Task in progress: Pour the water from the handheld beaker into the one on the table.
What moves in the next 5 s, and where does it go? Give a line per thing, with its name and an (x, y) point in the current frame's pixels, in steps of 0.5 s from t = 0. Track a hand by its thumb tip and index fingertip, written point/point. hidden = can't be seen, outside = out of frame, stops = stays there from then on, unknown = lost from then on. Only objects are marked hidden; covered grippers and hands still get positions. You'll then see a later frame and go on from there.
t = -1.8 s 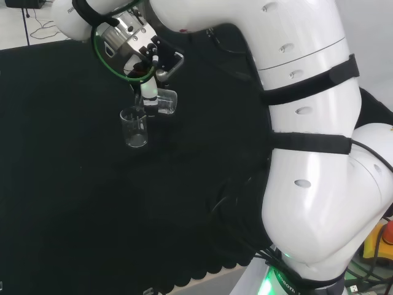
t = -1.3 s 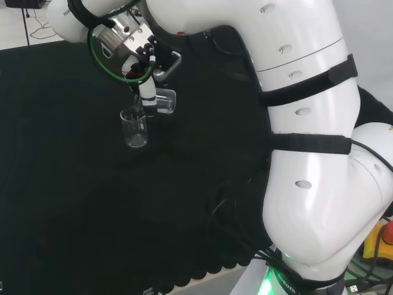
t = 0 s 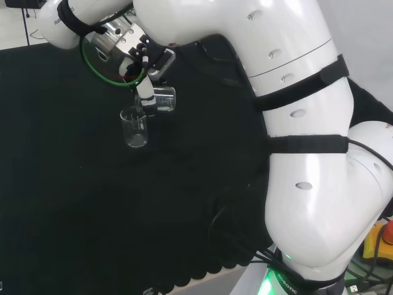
clear glass beaker: (155, 99) (155, 99) (155, 99) (154, 98) (153, 98) (153, 98) (152, 98) (150, 98) (147, 99) stops
white robot hand: (150, 114)/(139, 90) (150, 113)/(139, 90) (150, 113)/(139, 90) (150, 113)/(138, 90) (149, 112)/(137, 90) (149, 112)/(137, 90) (148, 112)/(136, 90) (146, 113)/(134, 91) (144, 114)/(131, 92) stops

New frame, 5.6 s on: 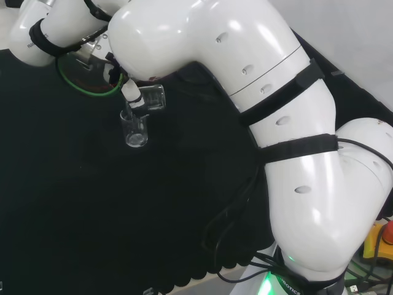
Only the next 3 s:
clear glass beaker: (146, 99) (146, 99) (145, 96) (144, 95) (147, 94) (149, 93) (152, 91)
white robot hand: (142, 114)/(129, 93) (142, 114)/(129, 93) (141, 112)/(128, 90) (140, 110)/(128, 87) (141, 108)/(131, 85) (144, 106)/(134, 82) (146, 103)/(137, 78)

